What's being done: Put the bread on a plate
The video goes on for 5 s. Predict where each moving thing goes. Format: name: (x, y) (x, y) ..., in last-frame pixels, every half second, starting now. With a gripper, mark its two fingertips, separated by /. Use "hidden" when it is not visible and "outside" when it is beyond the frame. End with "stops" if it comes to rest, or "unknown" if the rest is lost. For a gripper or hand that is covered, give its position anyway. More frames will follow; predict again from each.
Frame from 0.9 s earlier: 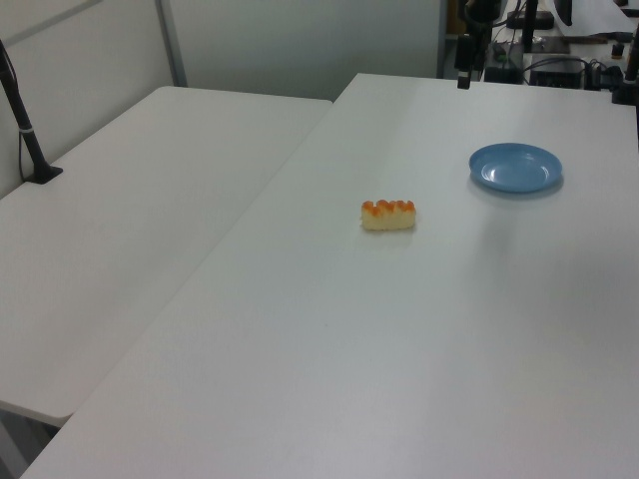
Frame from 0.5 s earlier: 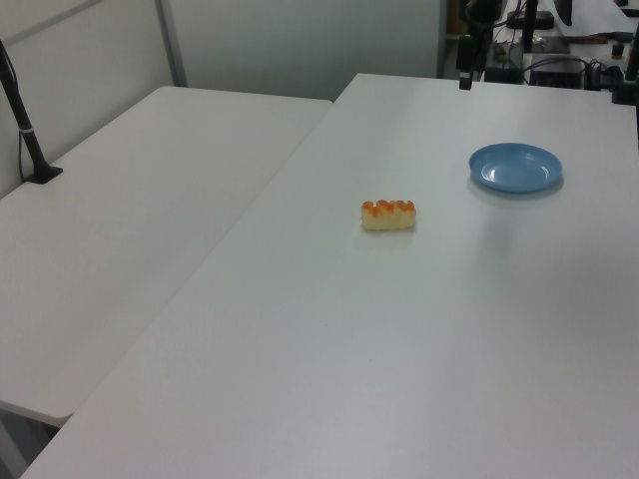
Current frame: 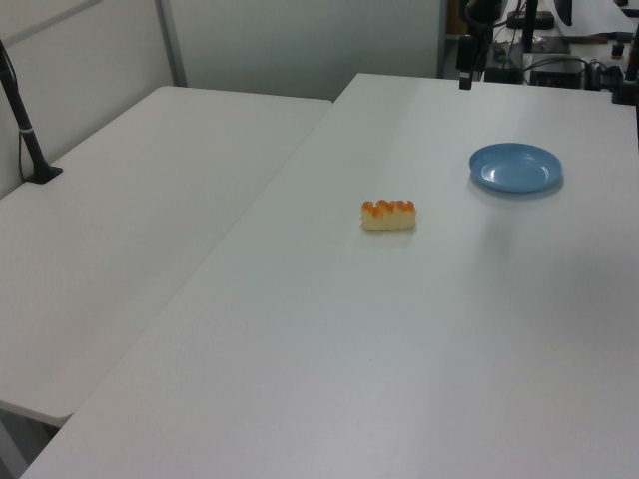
bread: (388, 216) (388, 216) (388, 216) (388, 216) (388, 216) (388, 216) (388, 216) (386, 215) (388, 178) (429, 123) (467, 114)
gripper: (478, 73)/(465, 91) (479, 74)/(466, 91) (479, 74)/(466, 92) (457, 96)/(446, 115) (420, 142)/(414, 164) (406, 181)/(403, 205) (395, 202)/(392, 227) (391, 215)/(390, 227) (388, 184)/(386, 194) (433, 124)/(431, 133) (474, 116)/(470, 124)

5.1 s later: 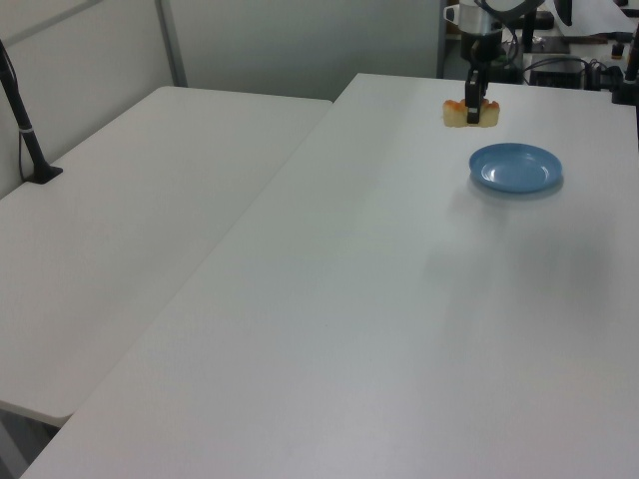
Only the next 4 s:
bread: (471, 114) (495, 129) (507, 138) (508, 157) (509, 164) stops
gripper: (477, 117)/(473, 125) (501, 131)/(498, 139) (513, 141)/(510, 150) (514, 156)/(510, 168) (514, 149)/(507, 171) (508, 117)/(499, 137) (492, 75)/(480, 94) (468, 91)/(457, 112) (458, 101)/(447, 123)

